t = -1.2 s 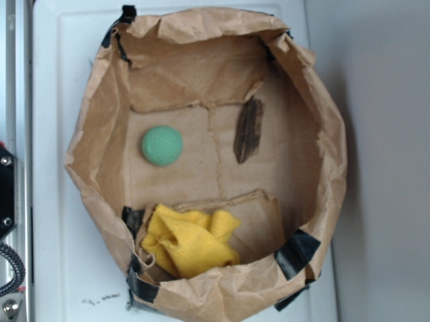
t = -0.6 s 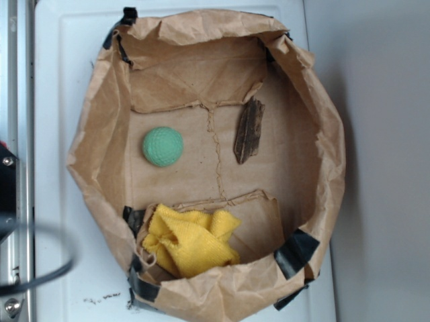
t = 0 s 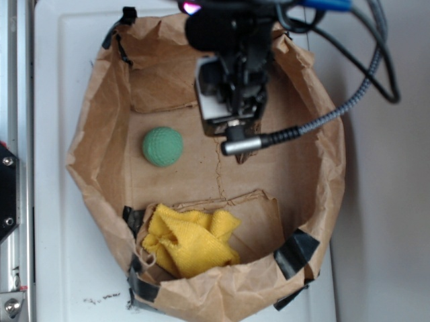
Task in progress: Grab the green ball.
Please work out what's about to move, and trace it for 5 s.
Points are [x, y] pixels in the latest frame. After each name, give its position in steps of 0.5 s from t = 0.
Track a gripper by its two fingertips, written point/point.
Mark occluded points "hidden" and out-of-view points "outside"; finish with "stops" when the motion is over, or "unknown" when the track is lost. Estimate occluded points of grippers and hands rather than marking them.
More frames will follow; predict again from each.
black robot gripper: [210, 60]/[261, 56] [192, 87]/[243, 84] [137, 149]/[188, 152] [103, 169]/[157, 176] [85, 163]/[141, 169] [74, 156]/[131, 163] [84, 148]/[139, 154] [92, 138]/[145, 144] [109, 126]/[161, 131] [138, 114]/[190, 118] [167, 102]/[220, 106]

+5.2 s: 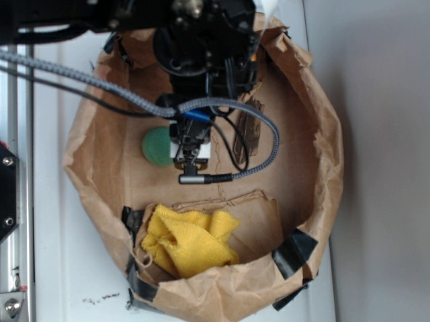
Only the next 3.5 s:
green ball: [162, 146] [162, 146] [162, 146] hidden hidden hidden hidden [158, 176]
black robot gripper: [178, 97]/[232, 101] [175, 116]/[225, 120] [166, 132]/[214, 137] [154, 138]/[200, 145] [148, 141]/[190, 148] [143, 143]/[182, 150] [144, 143]/[183, 150] [138, 164]/[180, 172]

